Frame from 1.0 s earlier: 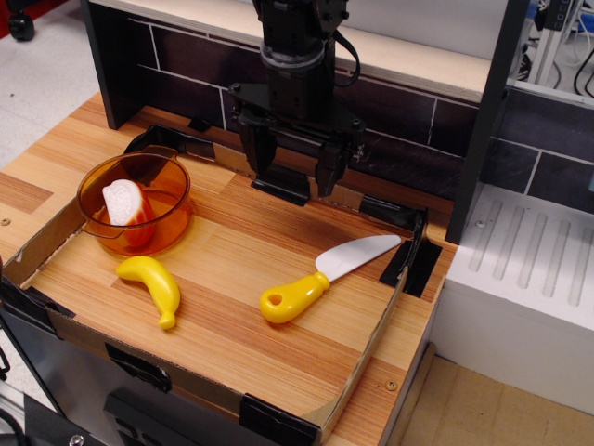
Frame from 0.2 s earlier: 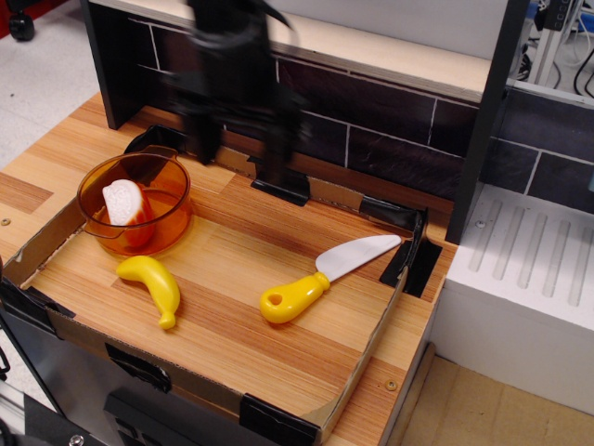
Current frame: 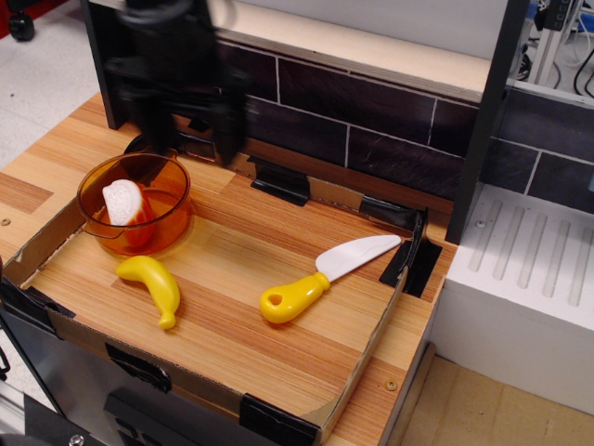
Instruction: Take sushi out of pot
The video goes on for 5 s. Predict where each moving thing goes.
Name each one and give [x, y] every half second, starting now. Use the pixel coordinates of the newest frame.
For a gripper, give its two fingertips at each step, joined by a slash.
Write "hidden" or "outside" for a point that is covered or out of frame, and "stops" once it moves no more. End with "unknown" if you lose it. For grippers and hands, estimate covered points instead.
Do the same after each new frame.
salmon sushi toy: [129, 213] [129, 213] [129, 213] [129, 213] [129, 213] [125, 214] [131, 214] [132, 199] [127, 134] [184, 229] [232, 289]
black robot gripper: [160, 154]/[227, 166] [94, 161]/[168, 158] [80, 177]/[153, 161] [90, 196]/[164, 175] [90, 204]/[164, 181] [94, 223]/[169, 204] [103, 229]/[162, 214] [106, 216]/[162, 201] [103, 156]/[162, 138] [154, 238]/[222, 237] [204, 295]/[269, 298]

